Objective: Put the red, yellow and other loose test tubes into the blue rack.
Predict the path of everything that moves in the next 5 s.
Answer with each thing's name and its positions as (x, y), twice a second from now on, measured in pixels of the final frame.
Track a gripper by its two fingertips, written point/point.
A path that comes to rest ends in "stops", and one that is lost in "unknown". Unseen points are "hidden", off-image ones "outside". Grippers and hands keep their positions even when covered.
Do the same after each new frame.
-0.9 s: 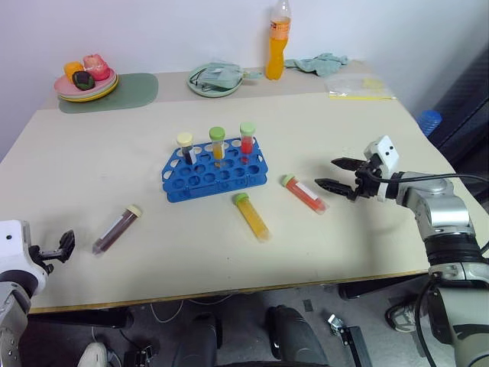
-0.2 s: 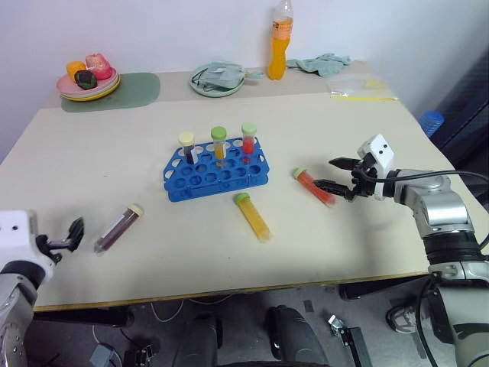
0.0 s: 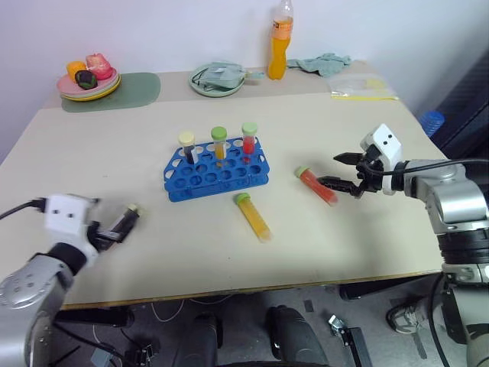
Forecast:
red test tube with light green cap: (317, 186) (319, 185) (320, 183) (264, 157) (253, 148) (251, 145) (251, 153) (253, 159) (254, 161) hidden hidden
yellow test tube with green cap: (252, 217) (252, 217) (252, 217) (252, 217) (252, 217) (252, 217) (252, 217) (252, 217) (252, 217) (243, 199) (227, 169)
left gripper: (99, 200)/(138, 213) (206, 204)/(231, 231) (222, 213)/(246, 245) (183, 195)/(213, 215) (174, 185)/(207, 202) (178, 181)/(212, 199) (181, 182)/(213, 199) (180, 187)/(213, 204) (188, 219)/(213, 244) (183, 223)/(208, 249) (176, 213)/(204, 236)
right gripper: (316, 180)/(333, 158) (301, 175)/(315, 166) (310, 180)/(322, 169) (257, 163)/(269, 152) (246, 149)/(259, 142) (244, 142)/(257, 139) (241, 149)/(259, 140) (266, 180)/(287, 161) (251, 200)/(266, 189) (235, 192)/(249, 181) (220, 167)/(234, 156)

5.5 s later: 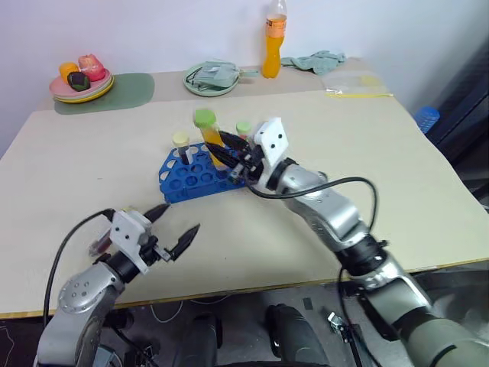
red test tube with light green cap: hidden hidden (251, 161) (251, 161) (250, 161) (249, 161) (251, 161) (263, 160) stops
yellow test tube with green cap: (212, 139) (215, 146) (216, 154) (220, 164) (219, 167) (219, 167) (221, 166) (233, 165) stops
dark brown test tube with cream cap: (113, 232) (113, 232) (113, 232) hidden (113, 232) (112, 233) (103, 208) (165, 156) (193, 159) (201, 160) (199, 169)
left gripper: (170, 203)/(200, 224) (162, 189)/(195, 207) (162, 191)/(195, 208) (155, 192)/(188, 207) (89, 174)/(125, 209) (103, 218)/(121, 239) (101, 200)/(112, 211) (155, 157)/(176, 159) (184, 155)/(201, 159) (193, 157)/(211, 161) (182, 159)/(207, 166)
right gripper: (205, 143)/(219, 131) (208, 147)/(221, 139) (209, 155)/(222, 148) (202, 164)/(225, 145) (198, 154)/(222, 120) (208, 221)/(214, 180) (210, 225)/(217, 184) (223, 217)/(234, 184) (224, 215)/(238, 184) (224, 215)/(238, 184) (244, 206)/(258, 176)

